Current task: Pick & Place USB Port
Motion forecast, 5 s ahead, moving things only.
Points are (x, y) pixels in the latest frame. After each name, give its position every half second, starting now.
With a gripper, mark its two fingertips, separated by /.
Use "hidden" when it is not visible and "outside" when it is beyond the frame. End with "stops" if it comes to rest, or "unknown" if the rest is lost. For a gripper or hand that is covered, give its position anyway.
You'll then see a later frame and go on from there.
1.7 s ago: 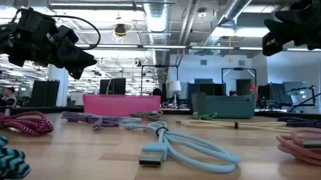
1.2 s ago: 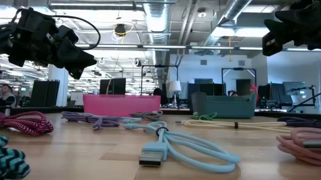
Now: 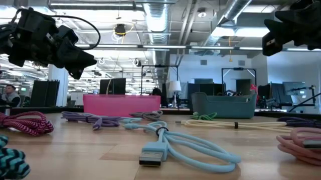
robot's right gripper: (272, 18)/(264, 24) (272, 18)/(264, 24) (272, 18)/(264, 24) (272, 18)/(264, 24) (272, 18)/(264, 24) (272, 18)/(264, 24) (260, 33)/(256, 40) (256, 45)/(256, 49) (285, 72)/(287, 76) outside (309, 96)/(309, 98)

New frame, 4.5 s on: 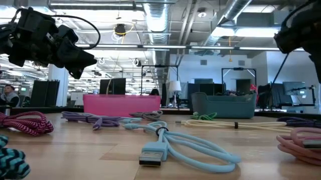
dark purple braided cable: (302, 123) (302, 123) (302, 123) (302, 123) (297, 123) (297, 123) (286, 107) (256, 81) (221, 69) (219, 77) (228, 99)
robot's right gripper: outside (308, 98)/(309, 100) (318, 122)/(320, 122) (319, 120)/outside (295, 118)/(302, 121) (301, 130)/(307, 132) (290, 119)/(290, 119) (243, 72)/(243, 72) (216, 69)/(216, 69) (214, 77)/(214, 77) (218, 102)/(218, 102)

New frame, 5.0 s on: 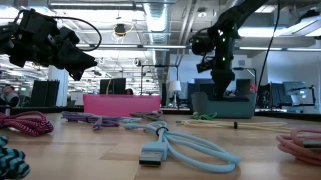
green cable: (203, 116) (203, 116) (203, 116) (203, 116) (203, 116) (203, 116) (203, 116) (203, 116) (203, 116) (200, 116) (194, 109)
robot's right gripper: (218, 100)/(218, 100) (221, 109)/(221, 109) (217, 91)/(216, 90) (203, 38)/(203, 40) (227, 34)/(226, 36) (214, 56)/(215, 59) (209, 71)/(212, 76) (205, 85)/(215, 94) (202, 109)/(213, 115) (202, 119)/(210, 122) (206, 117)/(206, 117)

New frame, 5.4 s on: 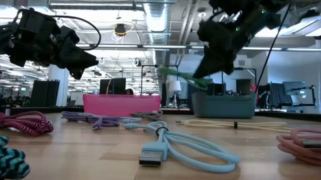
green cable: (185, 78) (153, 68) (124, 64) (111, 60) (111, 59) (112, 59) (111, 62) (114, 71) (122, 86) (128, 93) (132, 91)
robot's left gripper: (98, 63)/(96, 59) (101, 63)/(98, 57) (102, 56)/(96, 47) (102, 52)/(97, 43) (103, 50)/(100, 45) (102, 48)/(101, 47) (104, 54)/(104, 54) (106, 56)/(106, 55) (121, 80)/(121, 79) (125, 92)/(126, 91) (126, 91)/(129, 87)
robot's right gripper: (192, 78)/(192, 78) (164, 77)/(164, 77) (130, 68)/(130, 68) (119, 63)/(119, 63) (119, 63)/(119, 63) (121, 60)/(122, 60) (153, 48)/(153, 49) (190, 53)/(190, 53) (205, 53)/(205, 53) stops

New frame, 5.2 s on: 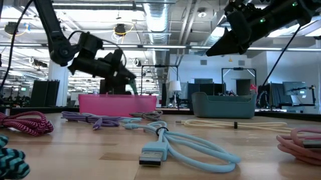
robot's left gripper: (134, 82)/(137, 78) (134, 77)/(136, 74) (123, 64)/(125, 60) (128, 60)/(129, 57) (129, 46)/(129, 43) (112, 25)/(110, 21) (96, 7)/(92, 3) (95, 12)/(91, 7) (95, 13)/(92, 9) (96, 15)/(93, 10) (98, 18)/(94, 14)
robot's right gripper: (206, 54)/(207, 54) (206, 54)/(207, 54) (206, 54)/(207, 54) (206, 55)/(207, 55) (205, 52)/(205, 52) (205, 47)/(205, 48) (191, 62)/(193, 64) (167, 79)/(170, 80) (157, 102)/(163, 102) (154, 110)/(160, 110) (152, 111)/(158, 112)

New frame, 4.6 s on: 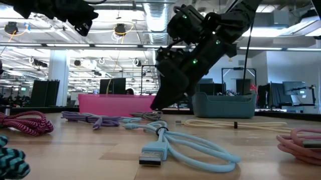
black and white braided cable: (147, 116) (147, 116) (140, 114) (140, 98) (167, 74) (202, 72) (226, 87) hidden hidden hidden hidden
robot's right gripper: (152, 108)/(158, 109) (154, 114)/(159, 115) (153, 118)/(154, 118) (157, 100)/(157, 100) (185, 71)/(185, 71) (221, 72)/(221, 72) (242, 86)/(242, 86) (245, 94)/(245, 94) (236, 98)/(238, 96) (223, 73)/(225, 74) (227, 63)/(225, 66)

